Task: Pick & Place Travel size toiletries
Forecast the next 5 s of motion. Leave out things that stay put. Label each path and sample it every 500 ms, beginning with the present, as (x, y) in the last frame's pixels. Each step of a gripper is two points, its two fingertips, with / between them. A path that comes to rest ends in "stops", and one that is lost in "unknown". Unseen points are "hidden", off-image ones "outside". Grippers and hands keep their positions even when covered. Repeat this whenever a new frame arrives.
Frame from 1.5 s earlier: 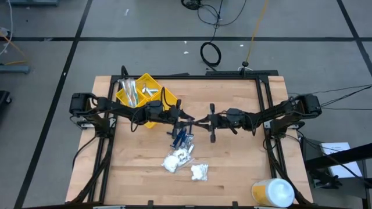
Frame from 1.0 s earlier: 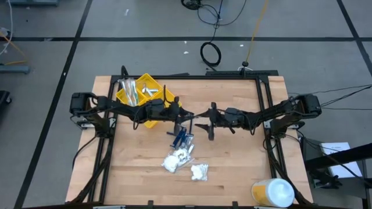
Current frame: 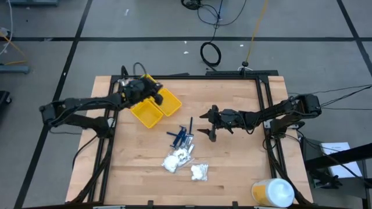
small toothpaste tube: (190, 150) (190, 150) (190, 150) (190, 150) (191, 150) (193, 151) (192, 150) (191, 151) (192, 128) (193, 120) (193, 123)
robot's left gripper: (161, 84)/(162, 85) (145, 84)/(148, 84) (143, 83)/(151, 85) (145, 85)/(153, 87) (146, 86)/(155, 88) (146, 86)/(155, 88) (146, 86)/(155, 88) (147, 87)/(155, 90) (158, 89)/(164, 94) (168, 105)/(170, 116) (181, 114)/(181, 125)
robot's right gripper: (197, 129)/(198, 118) (196, 128)/(197, 117) (196, 129)/(197, 117) (195, 147)/(194, 135) (192, 158)/(190, 146) (197, 156)/(195, 148) (196, 153)/(195, 151) (197, 151)/(196, 150) (195, 125)/(195, 123) (198, 125)/(198, 123) (198, 126)/(198, 125)

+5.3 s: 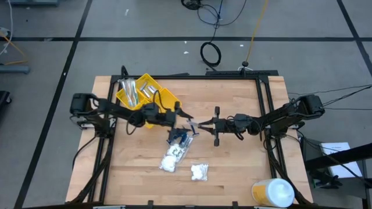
small toothpaste tube: (194, 124) (194, 124) (194, 125) (195, 116) (176, 95) hidden (148, 88) (149, 90) hidden hidden hidden
robot's left gripper: (194, 119)/(192, 130) (197, 123)/(195, 132) (196, 124)/(196, 125) (196, 116)/(196, 117) (177, 95)/(177, 95) (151, 85)/(152, 85) (146, 84)/(151, 85) (146, 84)/(154, 85) (157, 85)/(163, 88) (166, 90)/(170, 96) (167, 92)/(171, 97)
robot's right gripper: (198, 127)/(198, 125) (198, 127)/(198, 125) (198, 127)/(198, 125) (199, 125)/(201, 118) (201, 124)/(203, 116) (200, 124)/(203, 115) (200, 124)/(203, 115) (200, 129)/(201, 120) (195, 141)/(195, 133) (187, 148)/(186, 140) (195, 149)/(194, 142)

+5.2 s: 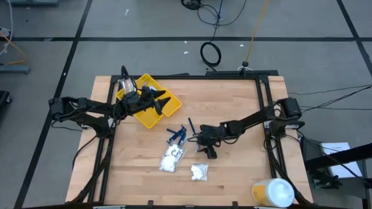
small toothpaste tube: (197, 146) (196, 146) (195, 145) (194, 145) (195, 140) (193, 131) (193, 127) (195, 126) (195, 124) (196, 121) (196, 119)
robot's left gripper: (167, 92)/(171, 98) (167, 92)/(171, 98) (167, 92)/(171, 98) (166, 92)/(171, 98) (167, 92)/(171, 98) (173, 104)/(175, 114) (185, 112)/(185, 124) (196, 120)/(195, 132) (201, 120)/(199, 132) (200, 123)/(200, 129) (200, 120)/(200, 122)
robot's right gripper: (198, 151)/(196, 144) (198, 150)/(195, 142) (197, 146)/(195, 138) (202, 144)/(201, 138) (200, 142)/(200, 140) (190, 132)/(189, 130) (197, 126)/(197, 124) (197, 125)/(197, 124) (197, 126)/(197, 124) (197, 126)/(197, 124) (196, 128)/(197, 120)

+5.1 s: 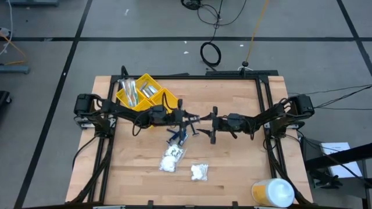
small toothpaste tube: (196, 118) (168, 96) (150, 83) (147, 83) (146, 83) (144, 85) stops
robot's left gripper: (199, 117)/(200, 119) (179, 95)/(180, 96) (148, 81)/(150, 81) (146, 81)/(149, 82) (146, 83)/(148, 84) (144, 81)/(149, 83) (146, 83)/(156, 87) (153, 90)/(161, 95) (150, 98)/(151, 98) (143, 97)/(143, 97) (147, 97)/(147, 97)

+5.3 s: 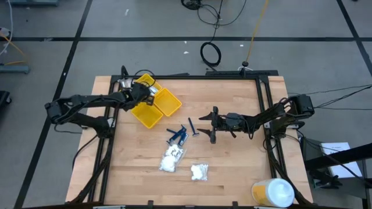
robot's left gripper: (141, 93)/(141, 93) (156, 90)/(156, 90) (165, 93)/(166, 93) (167, 96)/(167, 97) stops
robot's right gripper: (197, 128)/(198, 119) (197, 129)/(198, 120) (190, 142)/(189, 133) (185, 144)/(184, 135) (184, 140)/(184, 131) (183, 143)/(182, 134) (197, 148)/(196, 142) (192, 149)/(191, 145) (188, 150)/(187, 141) (195, 149)/(194, 143) (199, 147)/(198, 145)

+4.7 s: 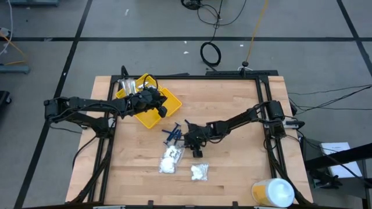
small toothpaste tube: (183, 145) (190, 140) (201, 130) (205, 125) (205, 124) (205, 124) (206, 125) (187, 107) (164, 87) (147, 83) (145, 85)
robot's left gripper: (166, 97)/(167, 98) (166, 97)/(167, 98) (170, 99)/(171, 100) (185, 102)/(188, 109) (201, 114)/(202, 124) (207, 123)/(206, 134) (207, 125)/(207, 128) (201, 111)/(201, 112) (162, 85)/(163, 85) (145, 81)/(150, 82) (143, 82)/(152, 83)
robot's right gripper: (196, 148)/(196, 144) (200, 145)/(200, 142) (201, 131)/(201, 129) (205, 126)/(205, 124) (205, 126)/(205, 123) (205, 126)/(205, 123) (205, 128)/(205, 125) (205, 129)/(206, 117) stops

